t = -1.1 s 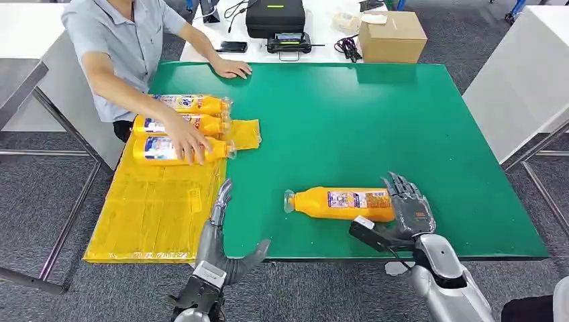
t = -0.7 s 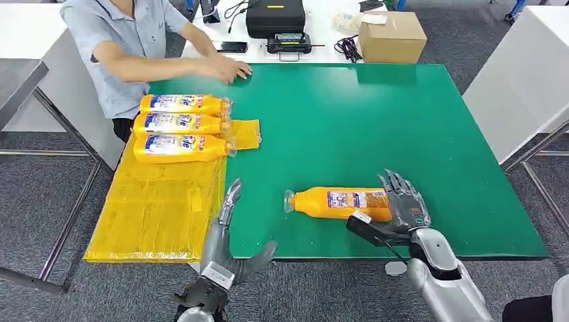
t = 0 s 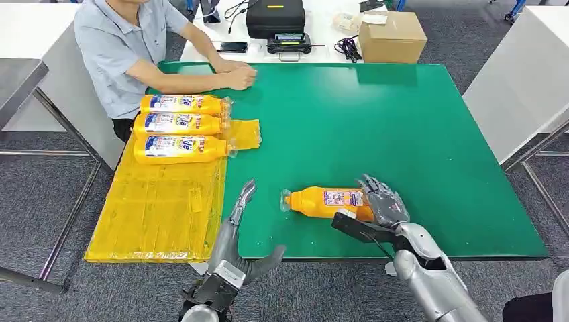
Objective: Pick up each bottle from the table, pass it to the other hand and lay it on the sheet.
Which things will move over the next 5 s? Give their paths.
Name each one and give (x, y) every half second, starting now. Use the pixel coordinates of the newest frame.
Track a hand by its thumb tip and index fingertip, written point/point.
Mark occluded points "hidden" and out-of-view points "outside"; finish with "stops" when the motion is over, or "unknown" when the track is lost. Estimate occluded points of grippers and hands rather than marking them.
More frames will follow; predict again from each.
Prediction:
orange detergent bottle: (337, 203) (337, 197) (324, 194) (300, 187) (277, 181) (264, 193) (259, 193) (251, 196) (247, 196) (243, 195) (228, 194)
left robot hand: (284, 247)/(253, 181) (286, 247)/(257, 181) (269, 230)/(229, 174) (269, 228)/(239, 181) (269, 225)/(248, 188) (272, 220)/(247, 188) (269, 218)/(244, 184) (264, 213)/(244, 171) (262, 208)/(246, 168) (260, 204)/(250, 172) (245, 203)/(237, 171)
right robot hand: (354, 221)/(359, 181) (352, 219)/(358, 184) (346, 221)/(348, 185) (321, 218)/(324, 179) (297, 215)/(300, 173) (288, 225)/(288, 184) (283, 227)/(283, 186) (276, 230)/(277, 188) (271, 235)/(273, 186) (272, 240)/(275, 182) (282, 241)/(290, 182)

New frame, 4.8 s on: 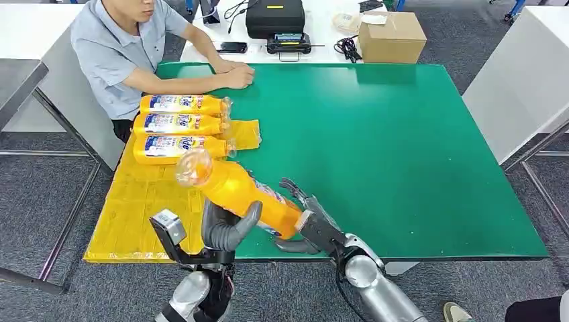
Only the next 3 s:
orange detergent bottle: (242, 195) (207, 192) (178, 192) (172, 195) (175, 190) stops
left robot hand: (259, 203)/(248, 172) (225, 204)/(221, 170) (197, 206)/(198, 170) (193, 206)/(193, 173) (199, 202)/(199, 163) (209, 203)/(204, 163) (234, 211)/(208, 164)
right robot hand: (276, 242)/(281, 181) (291, 239)/(303, 184) (304, 237)/(321, 186) (302, 234)/(320, 183) (297, 231)/(313, 181) (297, 231)/(315, 182) (305, 230)/(329, 184)

